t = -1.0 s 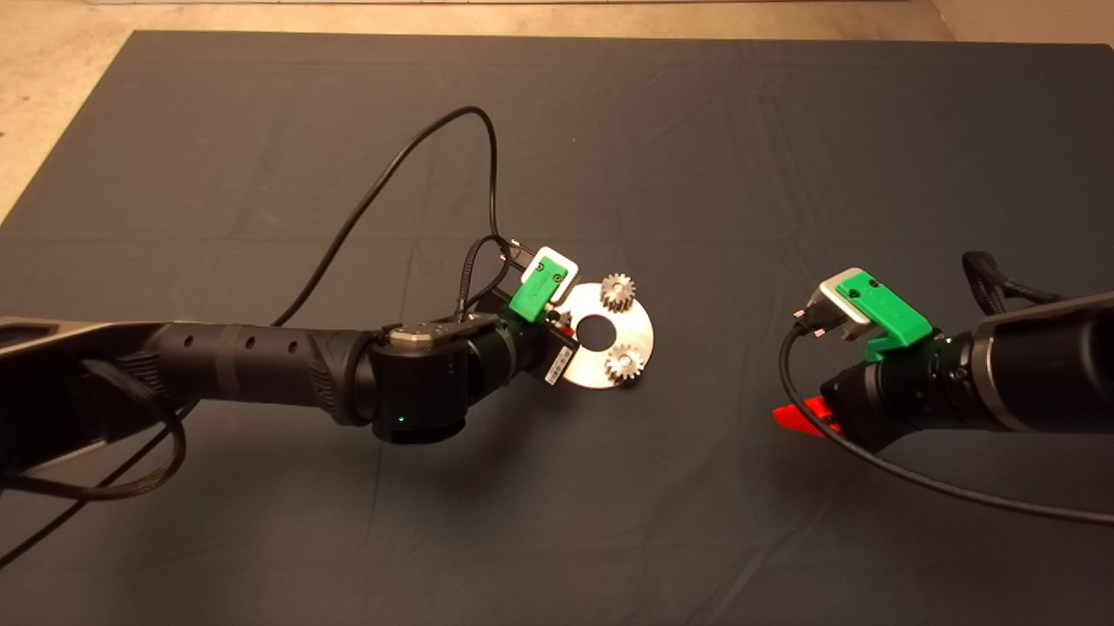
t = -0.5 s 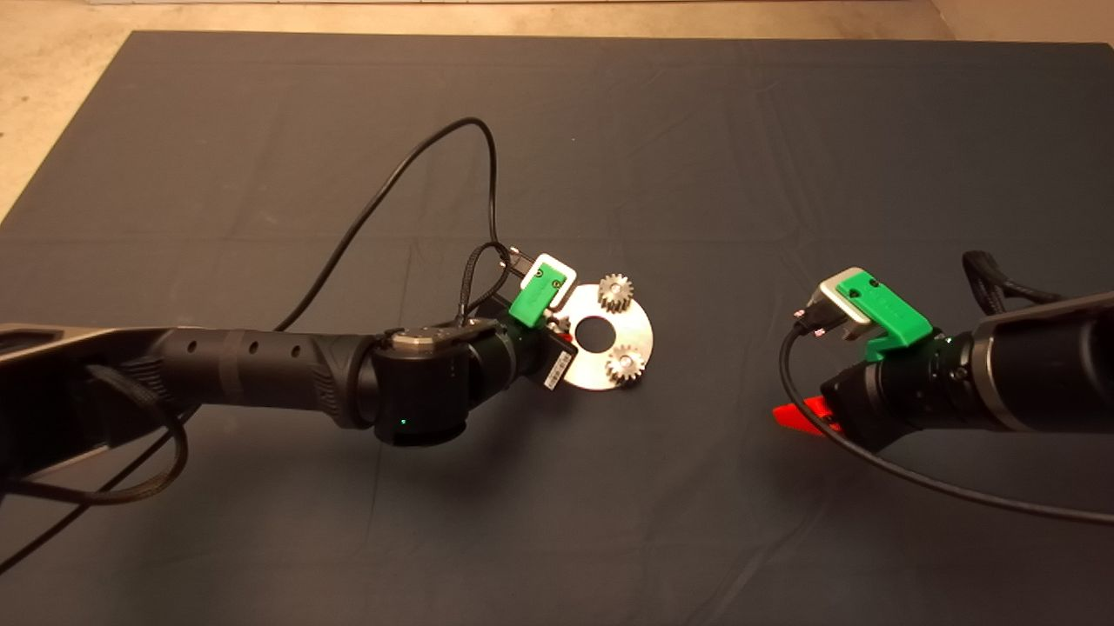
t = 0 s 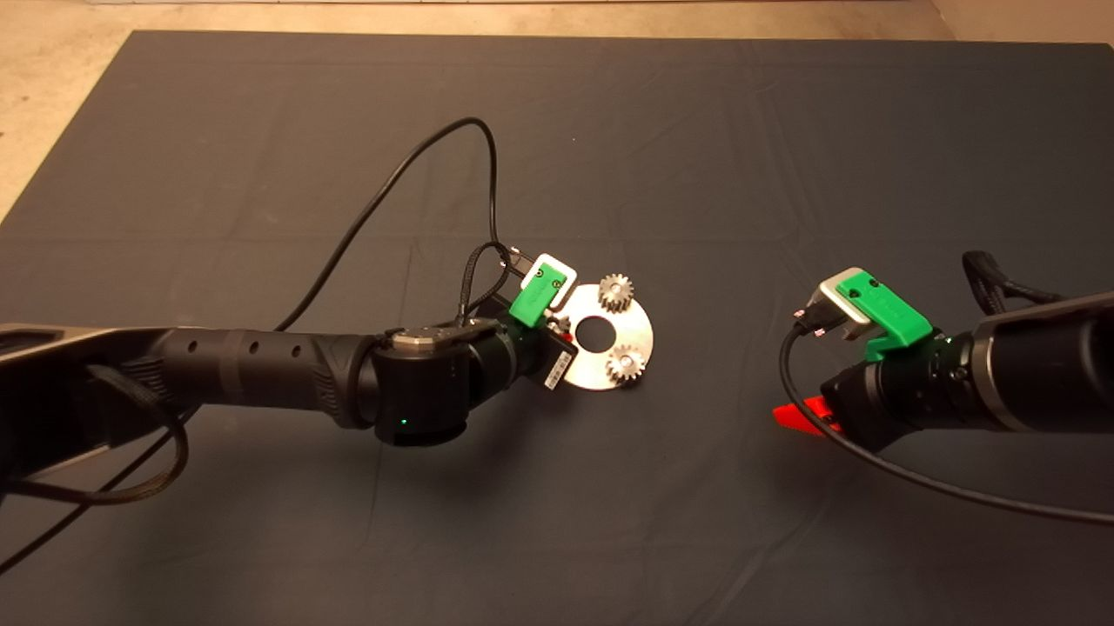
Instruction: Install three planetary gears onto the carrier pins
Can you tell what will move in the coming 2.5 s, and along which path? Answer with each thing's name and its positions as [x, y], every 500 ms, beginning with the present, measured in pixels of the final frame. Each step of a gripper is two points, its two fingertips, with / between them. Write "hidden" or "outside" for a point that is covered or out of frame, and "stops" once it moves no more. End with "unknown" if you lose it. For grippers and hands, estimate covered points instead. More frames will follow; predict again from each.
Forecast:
robot's left gripper: [544, 321]/[565, 334] [541, 318]/[571, 337] [520, 329]/[552, 351] [501, 444]/[537, 474] [487, 532]/[528, 557] [479, 591]/[521, 614]
robot's right gripper: [782, 410]/[841, 378] [783, 410]/[841, 379] [783, 411]/[841, 378] [757, 453]/[811, 414] [706, 571]/[761, 533] [700, 610]/[756, 573]

